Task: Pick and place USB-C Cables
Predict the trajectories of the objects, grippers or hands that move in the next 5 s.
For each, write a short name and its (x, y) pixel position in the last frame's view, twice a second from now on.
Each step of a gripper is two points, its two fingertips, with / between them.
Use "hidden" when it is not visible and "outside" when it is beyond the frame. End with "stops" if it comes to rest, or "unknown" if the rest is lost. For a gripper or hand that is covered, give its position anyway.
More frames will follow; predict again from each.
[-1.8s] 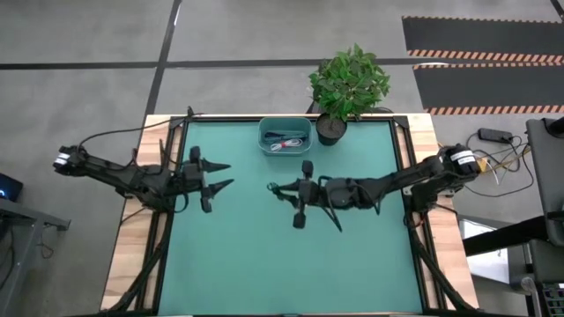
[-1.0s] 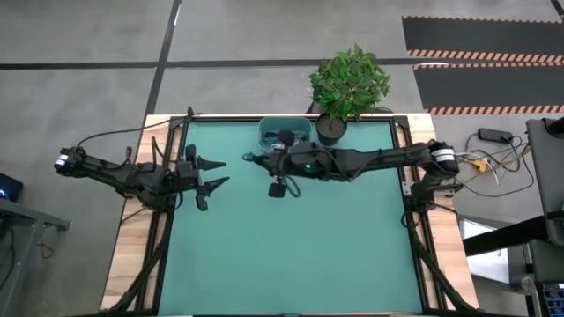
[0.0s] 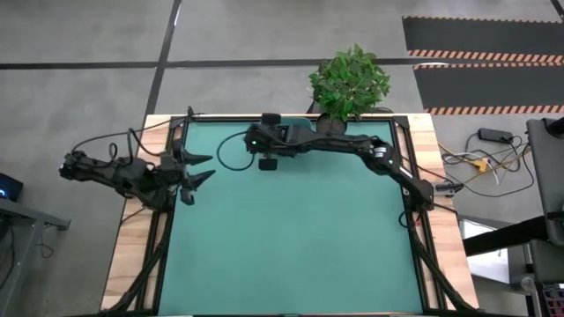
robot's left gripper: (214, 159)/(217, 171) (210, 157)/(213, 169) (210, 157)/(212, 169) (209, 157)/(212, 169) (209, 157)/(211, 168) (209, 156)/(211, 168) (209, 156)/(211, 168) (209, 156)/(211, 168) (210, 157)/(212, 169) (202, 158)/(204, 170) (201, 161)/(203, 172)
robot's right gripper: (261, 139)/(261, 138) (277, 127)/(277, 125) (281, 128)/(282, 127) (280, 130)/(280, 129) (281, 132)/(281, 130) (279, 132)/(280, 129) (276, 131)/(277, 127) (271, 131)/(272, 128) (256, 178)/(256, 176) (257, 204)/(257, 202) (266, 202)/(265, 200)

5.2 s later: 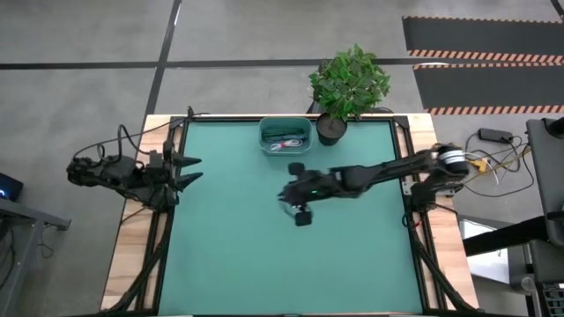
robot's left gripper: (203, 162)/(204, 173) (203, 167)/(204, 178) (213, 182)/(213, 186) (213, 192)/(213, 192) (215, 195)/(215, 195) stops
robot's right gripper: (276, 198)/(276, 196) (314, 183)/(314, 181) (344, 174)/(344, 172) (359, 171)/(359, 170) (357, 176)/(358, 174) stops

